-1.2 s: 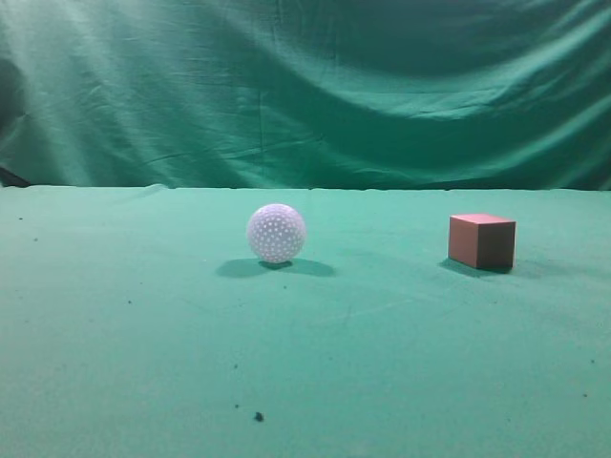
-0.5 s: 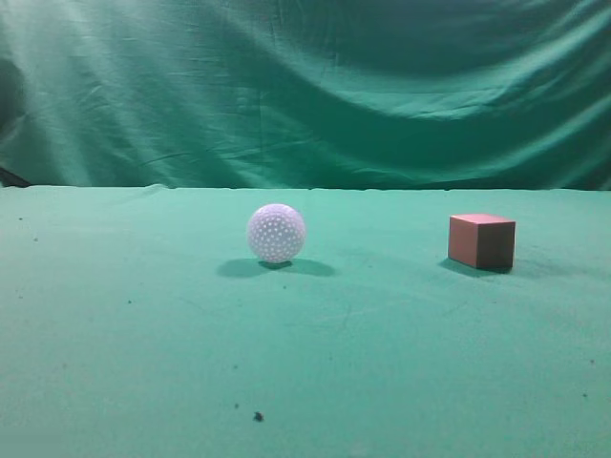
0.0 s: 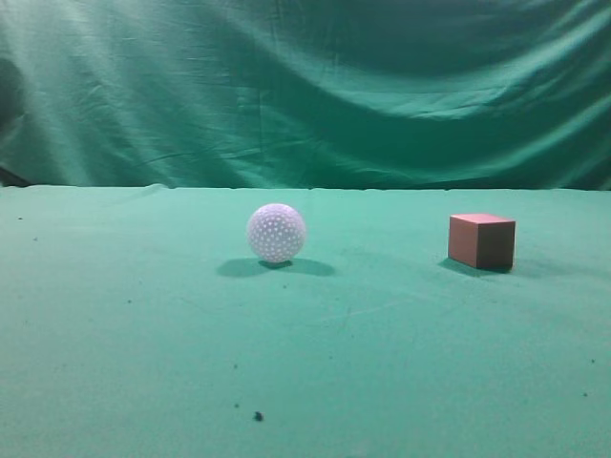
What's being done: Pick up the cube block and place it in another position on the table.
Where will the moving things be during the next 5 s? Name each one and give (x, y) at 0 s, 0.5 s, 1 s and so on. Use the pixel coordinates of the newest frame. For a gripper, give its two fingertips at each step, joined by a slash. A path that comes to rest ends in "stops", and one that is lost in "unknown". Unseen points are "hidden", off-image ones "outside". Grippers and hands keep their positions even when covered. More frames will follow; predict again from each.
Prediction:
pink cube block: (482, 240) (482, 240) (482, 240) (482, 240) (482, 240) (461, 163) (465, 189) (467, 209) stops
black robot gripper: outside outside outside (521, 99)/(592, 115) (468, 212)/(533, 216) (447, 164)/(489, 164) (453, 191)/(489, 189) (455, 176)/(503, 173) outside outside outside

